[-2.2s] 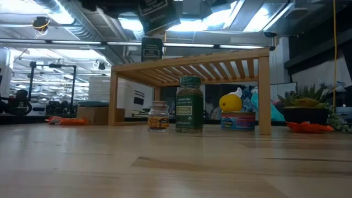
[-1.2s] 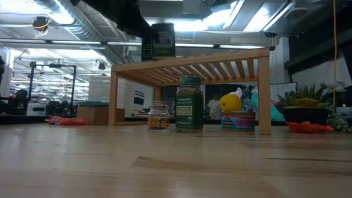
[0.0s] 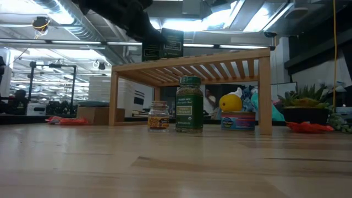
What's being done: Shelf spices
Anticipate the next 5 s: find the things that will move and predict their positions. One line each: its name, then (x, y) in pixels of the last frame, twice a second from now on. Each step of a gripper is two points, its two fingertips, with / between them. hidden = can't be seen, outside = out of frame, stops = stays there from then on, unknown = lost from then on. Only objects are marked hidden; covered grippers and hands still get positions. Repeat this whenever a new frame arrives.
robot's left gripper: (166, 45)/(166, 43) (171, 35)/(172, 32) (176, 15)/(178, 11) outside outside (20, 80)/(20, 79) (108, 46)/(108, 46) (132, 51)/(132, 51) (93, 66)/(93, 66) (86, 74)/(86, 74) (85, 83)/(84, 83)
robot's right gripper: outside outside outside outside outside (239, 15)/(239, 15) outside (329, 35)/(328, 35) (313, 49)/(313, 49) (244, 82)/(244, 82) (219, 86)/(219, 87)

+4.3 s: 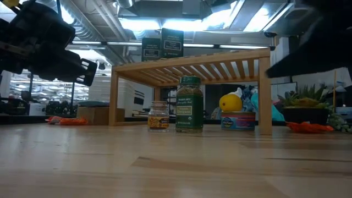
green oregano bottle: (190, 105) (190, 105) (190, 105) (190, 105) (190, 105) (190, 105) (190, 105) (190, 105) (187, 105) (184, 105) (180, 105)
robot's left gripper: (85, 73)/(84, 73) (85, 83)/(84, 82) (85, 83)/(85, 82) (91, 86)/(85, 81) (92, 87)/(83, 80) (71, 100)/(58, 94) (70, 115)/(59, 112) (72, 113)/(59, 113) (72, 113)/(58, 114) (86, 105)/(75, 107) (99, 91)/(91, 93)
robot's right gripper: (270, 74)/(269, 74) (224, 87)/(224, 87) (217, 78)/(217, 85) (209, 69)/(212, 81) (189, 75)/(196, 83) (177, 82)/(188, 87) (195, 85)/(208, 87) (195, 113)/(210, 111) (189, 117)/(204, 115) (187, 114)/(202, 112) (173, 110)/(188, 110)

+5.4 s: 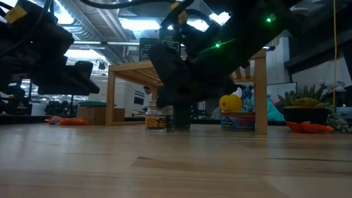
green oregano bottle: (178, 105) (178, 105) (178, 105) (178, 105) (178, 105) (178, 105) (178, 104) (179, 104) (179, 100) (179, 96) (181, 63)
robot's left gripper: (99, 92)/(91, 94) (98, 93)/(90, 95) (95, 99)/(87, 100) (95, 99)/(87, 100) (95, 99)/(87, 100) (95, 99)/(87, 100) (92, 106)/(83, 107) (85, 115)/(76, 117) (84, 117)/(75, 119) stops
robot's right gripper: (158, 105)/(174, 106) (168, 94)/(183, 93) (164, 104)/(179, 102) (174, 116)/(187, 112) (186, 112)/(201, 111) (172, 103)/(202, 100) (167, 97)/(195, 95) (169, 95)/(194, 94) (173, 95)/(189, 95) (171, 88)/(187, 88) (171, 56)/(187, 56)

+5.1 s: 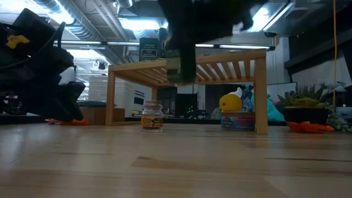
green oregano bottle: (181, 56) (205, 20) (220, 3) (223, 5) (208, 10) (197, 18) (198, 26) (200, 35) (200, 40) stops
robot's left gripper: (82, 119)/(73, 121) (80, 122)/(71, 124) (80, 122)/(70, 124) (80, 122)/(70, 125) (79, 123)/(70, 125) (78, 124)/(68, 127) (76, 126)/(66, 129) stops
robot's right gripper: (172, 46)/(188, 45) (197, 12)/(210, 8) outside outside outside (191, 10)/(197, 12) (197, 30)/(203, 33) (200, 39)/(204, 45) (199, 38)/(203, 44) (197, 36)/(203, 45) (200, 20)/(205, 32)

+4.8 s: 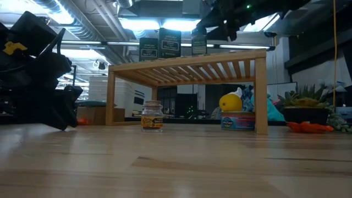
robot's left gripper: (76, 126)/(66, 129) (76, 126)/(66, 129) (76, 126)/(66, 129) (76, 126)/(66, 129) (77, 126)/(67, 128) (99, 91)/(92, 92) (99, 92)/(91, 93) (99, 93)/(91, 92) (96, 99)/(88, 99) (127, 115)/(121, 117) (148, 112)/(146, 113)
robot's right gripper: (195, 27)/(202, 38) (211, 5)/(215, 18) outside outside/(221, 5) (199, 27)/(211, 49) (192, 40)/(205, 61) (173, 51)/(183, 75) (175, 28)/(176, 68) (171, 55)/(186, 77) (174, 63)/(188, 84) (175, 64)/(189, 85)

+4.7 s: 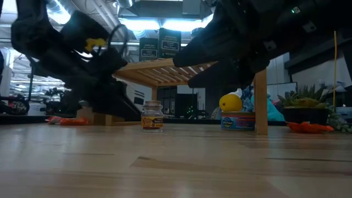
small glass jar with yellow label: (152, 117) (155, 117) (157, 117) (162, 117) (168, 117) (169, 117) (169, 117) (170, 109) (178, 69) (203, 19) (212, 7)
robot's left gripper: (140, 116)/(137, 119) (144, 118)/(140, 119) (143, 119)/(138, 120) (158, 108)/(153, 109) (165, 102)/(163, 102) (180, 113)/(181, 114) (177, 124)/(177, 127) (177, 125)/(176, 127) (186, 77)/(183, 74) (212, 27)/(207, 19) (219, 13)/(213, 5)
robot's right gripper: (174, 63)/(189, 85) (176, 67)/(190, 87) (177, 66)/(188, 89) (178, 66)/(188, 89) (178, 66)/(188, 89) (178, 66)/(188, 90) (179, 66)/(188, 91) (181, 64)/(188, 92) (193, 31)/(197, 61) (231, 14)/(232, 28) (222, 23)/(226, 34)

